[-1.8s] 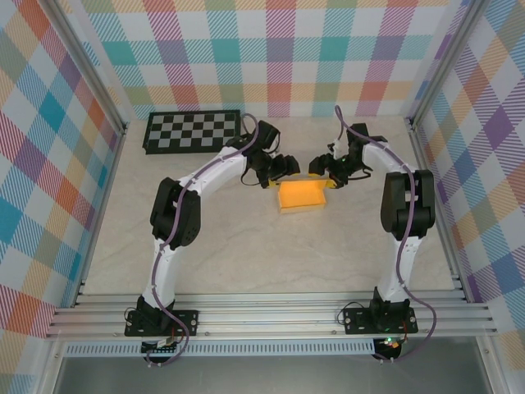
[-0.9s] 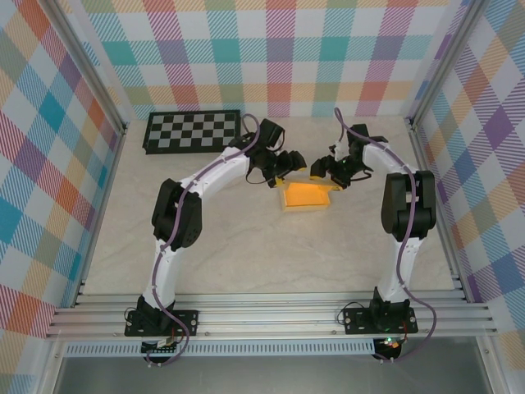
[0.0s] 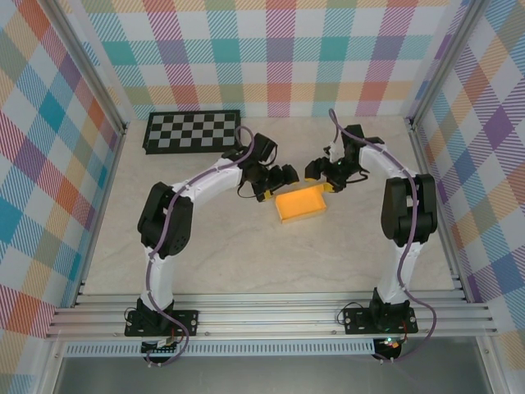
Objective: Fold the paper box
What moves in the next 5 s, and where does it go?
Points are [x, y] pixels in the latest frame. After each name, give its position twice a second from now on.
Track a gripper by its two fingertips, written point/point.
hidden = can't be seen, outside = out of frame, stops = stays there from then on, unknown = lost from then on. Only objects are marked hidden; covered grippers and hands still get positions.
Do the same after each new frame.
yellow paper box: [300, 204] [301, 205] [296, 203] [279, 212] [268, 218] [268, 218] [271, 213] [275, 202] [278, 199] stops
robot's left gripper: [275, 196]/[296, 184] [279, 191]/[296, 174] [276, 185]/[294, 168] [249, 184]/[271, 173] [208, 213]/[227, 215] [227, 218]/[245, 224] [239, 213]/[245, 215] [244, 200]/[245, 200] [248, 199]/[248, 199] stops
robot's right gripper: [304, 180]/[318, 188] [306, 187]/[319, 195] [302, 189]/[316, 197] [302, 182]/[316, 188] [302, 191]/[312, 183] [297, 204]/[306, 197] [296, 207]/[305, 200] [288, 196]/[297, 190] [297, 189]/[305, 181] [295, 187]/[301, 181] [308, 186]/[314, 179]

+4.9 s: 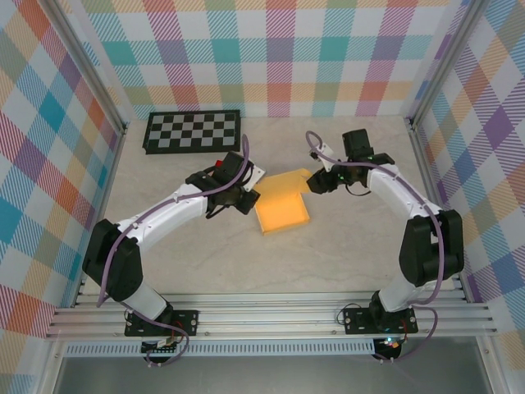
robot's left gripper: [251, 197]/[251, 198] [251, 200]/[251, 200] [252, 192]/[252, 192] [257, 179]/[258, 179] [262, 185]/[262, 185] [263, 194]/[263, 194] [261, 198]/[262, 198] [260, 200]/[260, 200] [253, 204]/[254, 205] stops
robot's right gripper: [307, 184]/[313, 178] [307, 192]/[311, 187] [300, 185]/[301, 184] [302, 173]/[302, 173] [303, 177]/[304, 177] [305, 186]/[306, 186] [306, 192]/[307, 192] [306, 195]/[307, 195] [312, 218]/[318, 219] [314, 189]/[330, 190] [293, 197]/[311, 198]

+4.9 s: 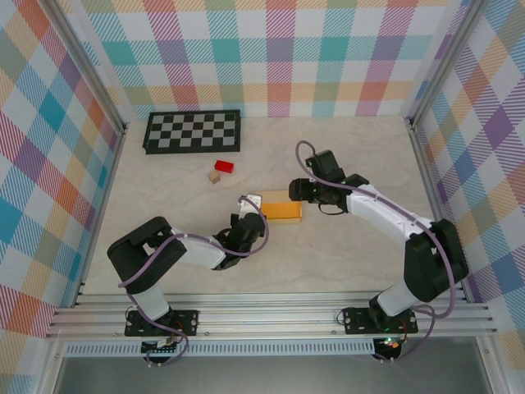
robot's left gripper: [254, 208]/[254, 208] [255, 212]/[257, 213] [242, 222]/[259, 227] [234, 209]/[251, 207] [250, 216]/[256, 215] [251, 214]/[256, 213] [250, 205]/[257, 204] [256, 210]/[261, 210] [257, 209]/[260, 208] [261, 206]/[261, 206] [252, 207]/[257, 207]
robot's right gripper: [293, 191]/[311, 192] [293, 201]/[308, 203] [297, 204]/[311, 206] [296, 204]/[311, 206] [296, 209]/[308, 210] [295, 211]/[306, 211] [292, 202]/[306, 202] [293, 208]/[305, 208] [296, 205]/[302, 205] stops

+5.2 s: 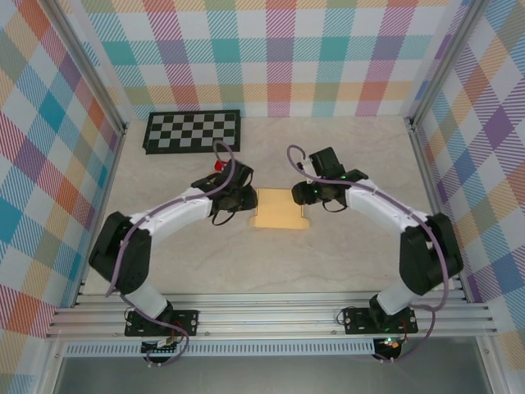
robot's left gripper: [246, 201]/[252, 200] [234, 223]/[251, 220] [251, 215]/[267, 212] [241, 218]/[259, 215] [249, 218]/[264, 216] [233, 217]/[248, 222] [184, 226]/[198, 223] [175, 233]/[188, 228] [179, 233]/[192, 228] [187, 228]/[200, 224] [216, 213]/[228, 209]
robot's right gripper: [296, 195]/[306, 192] [295, 205]/[312, 201] [293, 216]/[311, 218] [299, 214]/[318, 217] [300, 218]/[316, 221] [278, 235]/[287, 221] [278, 229]/[279, 216] [277, 214]/[277, 213] [276, 205]/[276, 205] [277, 221]/[277, 220] [279, 227]/[283, 210]

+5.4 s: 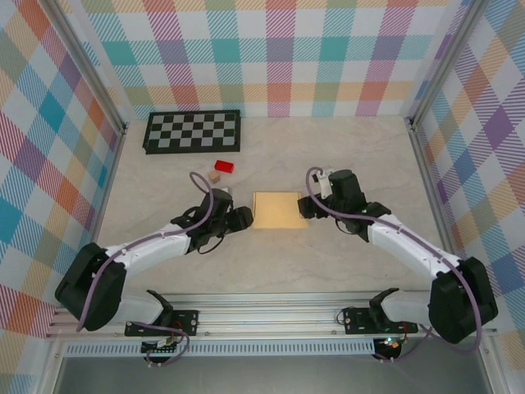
robot's left gripper: [235, 219]/[249, 215] [246, 222]/[258, 218] [257, 212]/[265, 210] [254, 203]/[263, 199] [242, 200]/[253, 197] [225, 231]/[240, 222] [231, 226]/[246, 217] [240, 224]/[255, 215] [258, 220]/[272, 212] [259, 215]/[275, 208] [258, 216]/[276, 210]
robot's right gripper: [301, 202]/[322, 195] [294, 214]/[309, 217] [291, 216]/[303, 222] [300, 205]/[305, 214] [301, 186]/[310, 193] [291, 187]/[303, 181] [294, 205]/[302, 200] [296, 201]/[301, 200] [299, 199]/[300, 199] [302, 196]/[302, 196] [303, 196]/[304, 196]

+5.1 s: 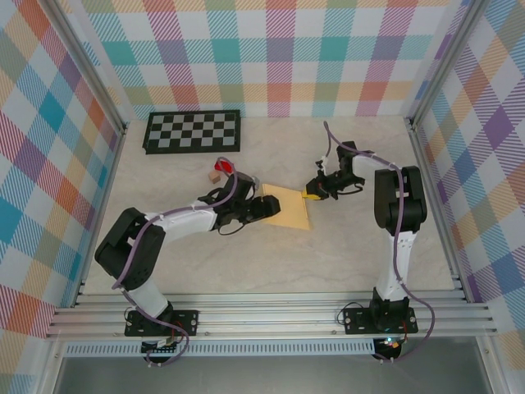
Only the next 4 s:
yellow paper box: [285, 207] [278, 204] [260, 198] [255, 195] [250, 192] [252, 197] [263, 204] [273, 214] [277, 222]
robot's left gripper: [262, 214]/[278, 209] [262, 208]/[272, 204] [245, 205]/[253, 195] [236, 199]/[241, 187] [237, 200]/[240, 188] [227, 205]/[237, 188] [197, 199]/[216, 187] [194, 206]/[214, 196] [195, 208]/[215, 198]
robot's right gripper: [303, 196]/[304, 196] [305, 193]/[310, 196] [274, 203]/[281, 186] [261, 211]/[265, 191] [260, 203]/[263, 186] [268, 207]/[269, 194] [284, 205]/[283, 192] [289, 222]/[288, 212] [289, 227]/[287, 214]

